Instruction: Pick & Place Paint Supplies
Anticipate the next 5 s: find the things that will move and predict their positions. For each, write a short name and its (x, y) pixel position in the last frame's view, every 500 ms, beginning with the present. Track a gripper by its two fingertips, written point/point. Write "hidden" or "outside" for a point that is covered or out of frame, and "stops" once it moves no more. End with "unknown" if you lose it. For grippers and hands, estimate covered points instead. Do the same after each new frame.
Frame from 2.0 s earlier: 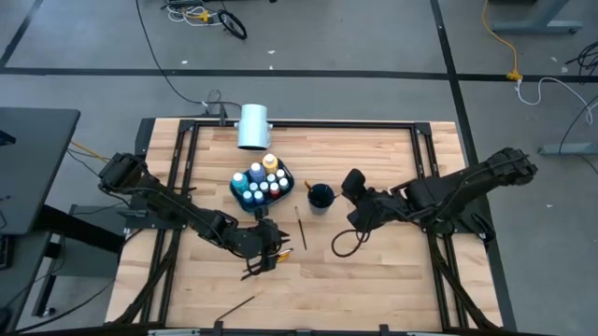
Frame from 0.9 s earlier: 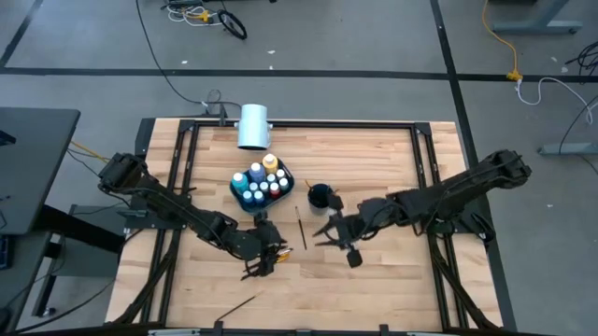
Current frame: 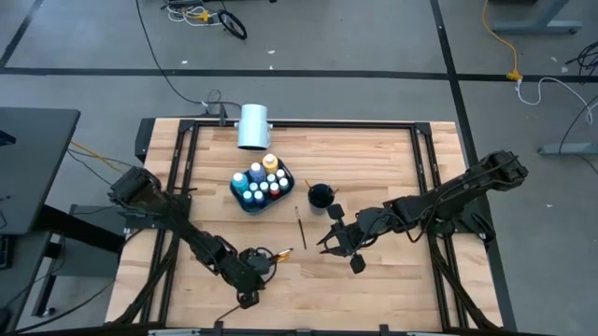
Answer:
black paintbrush with orange bristles: (267, 260) (267, 260) (267, 260) (267, 260) (267, 260) (266, 260) (279, 252) (295, 242) (311, 228) (328, 197) (327, 193)
robot's left gripper: (264, 284)/(264, 288) (269, 279)/(269, 283) (287, 239)/(288, 243) (295, 242)/(296, 246) (296, 243)/(296, 247) (293, 249)/(293, 253) (292, 247)/(292, 248) (304, 252)/(304, 252) (317, 229)/(317, 230) (337, 198)/(337, 198) (338, 179)/(338, 179)
robot's right gripper: (320, 253)/(317, 246) (321, 252)/(318, 245) (321, 252)/(318, 245) (321, 252)/(318, 245) (321, 252)/(318, 245) (321, 252)/(318, 245) (321, 252)/(318, 245) (321, 252)/(318, 245) (333, 240)/(331, 233) (346, 222)/(346, 214) (350, 221)/(349, 214)

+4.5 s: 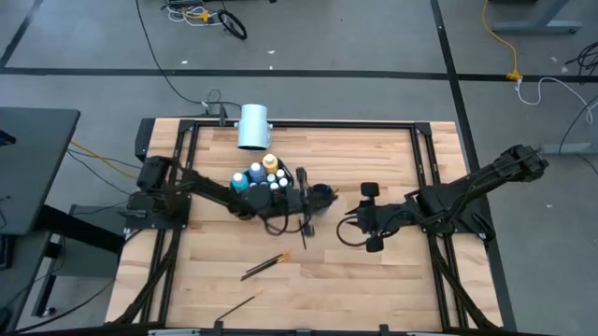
robot's left gripper: (337, 198)/(337, 198) (338, 179)/(338, 179) (337, 181)/(337, 182) (333, 185)/(334, 188) (325, 207)/(325, 212) (297, 245)/(297, 250) (284, 278)/(283, 282) (266, 271)/(266, 276) (279, 243)/(281, 254) (288, 253)/(288, 263) (286, 250)/(286, 256)
robot's right gripper: (346, 222)/(346, 214) (350, 221)/(349, 214) (350, 221)/(349, 214) (349, 221)/(349, 214) (342, 224)/(341, 217) (333, 237)/(331, 229) (329, 240)/(326, 226) stops

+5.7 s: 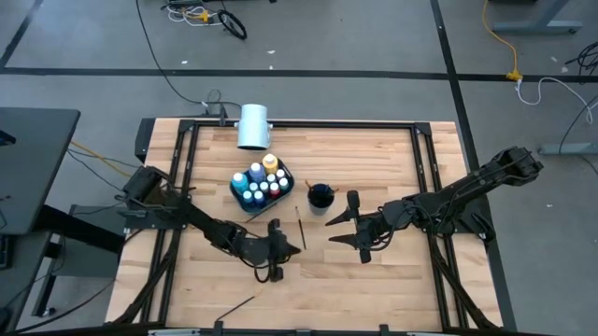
black paintbrush with orange bristles: (293, 252) (296, 230) (300, 223) (299, 218) (299, 214) (323, 189) (321, 191) (320, 193) stops
robot's left gripper: (299, 251)/(299, 251) (301, 229)/(301, 229) (305, 222)/(305, 223) (305, 222)/(305, 222) (304, 214)/(305, 218) (304, 215)/(305, 219) (304, 216)/(305, 220) (300, 221)/(301, 225) (292, 232)/(293, 240) (283, 239)/(284, 248) (287, 246)/(287, 254)
robot's right gripper: (329, 239)/(325, 225) (324, 230)/(322, 214) (305, 233)/(302, 218) (292, 229)/(291, 222) (301, 213)/(301, 212) (319, 188)/(320, 187) (313, 197)/(314, 195) (311, 198)/(312, 195) (309, 200)/(311, 190) (311, 209)/(312, 198) (311, 210)/(312, 199)

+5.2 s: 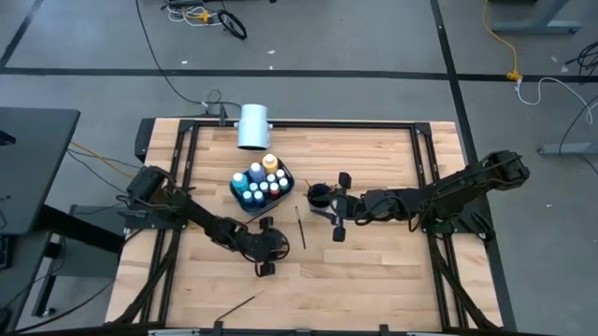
black paintbrush with yellow bristles: hidden hidden hidden (296, 236) (296, 228) (297, 227) (298, 225) (306, 214) (323, 191) stops
robot's left gripper: (286, 243)/(287, 251) (289, 243)/(289, 243) (299, 243)/(299, 243) (300, 235)/(300, 235) (298, 228)/(298, 228) (299, 226)/(299, 227) (299, 225)/(299, 226) (299, 228)/(299, 229) (299, 228)/(300, 229) (296, 224)/(297, 226) (294, 240)/(294, 246)
robot's right gripper: (311, 210)/(312, 199) (311, 210)/(312, 199) (311, 221)/(311, 210) (312, 226)/(311, 215) (300, 226)/(299, 215) (287, 231)/(285, 220) (286, 228)/(286, 226) (313, 213)/(313, 213) (324, 193)/(324, 192) (320, 202)/(321, 197) (312, 201)/(313, 192)

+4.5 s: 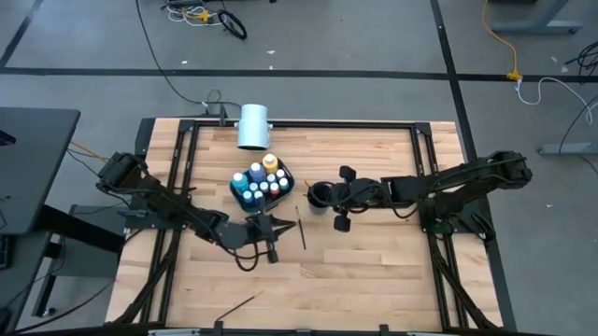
thin black detail paintbrush: (239, 306) (239, 306) (239, 306) (239, 306) (239, 306) (238, 303) (244, 293) (269, 268) (296, 241) (309, 231) (312, 225)
robot's left gripper: (296, 224)/(297, 226) (294, 240)/(294, 246) (296, 264)/(295, 272) (280, 286)/(281, 293) (260, 292)/(262, 298) (259, 288)/(261, 294) (267, 284)/(267, 284) (287, 259)/(287, 259) (303, 235)/(303, 235) (314, 228)/(314, 228) (314, 227)/(316, 229)
robot's right gripper: (320, 202)/(321, 197) (312, 201)/(313, 192) (310, 208)/(311, 198) (311, 209)/(311, 199) (312, 214)/(312, 204) (312, 218)/(312, 208) (312, 218)/(312, 208) (313, 220)/(312, 210) (308, 240)/(304, 229) (304, 238)/(301, 228) (306, 232)/(305, 231)

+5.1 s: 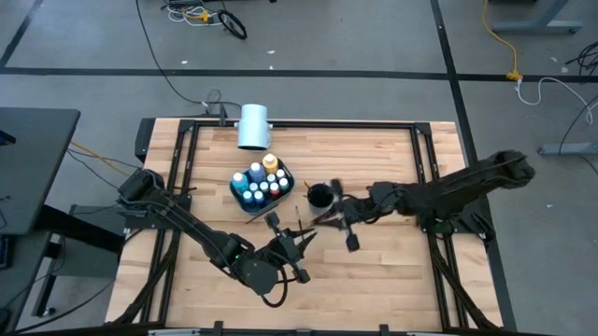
slim dark paintbrush: (263, 213) (263, 213) (263, 213) (263, 213) (263, 213) (263, 213) (263, 213) (263, 213) hidden hidden (274, 256)
thin black detail paintbrush: (312, 224) (315, 213) (317, 202) (320, 193) stops
robot's left gripper: (314, 227)/(316, 231) (317, 231)/(319, 236) (317, 236)/(319, 241) (303, 238)/(305, 242) (278, 244)/(280, 247) (246, 230)/(247, 232) (246, 221)/(250, 226) (246, 218)/(252, 225) (248, 225)/(251, 229) (261, 250)/(261, 250) (262, 263)/(263, 264)
robot's right gripper: (310, 225)/(310, 225) (329, 187)/(329, 186) (319, 197)/(319, 194) (315, 197)/(316, 188) (311, 219)/(311, 209) (320, 254)/(316, 244) stops

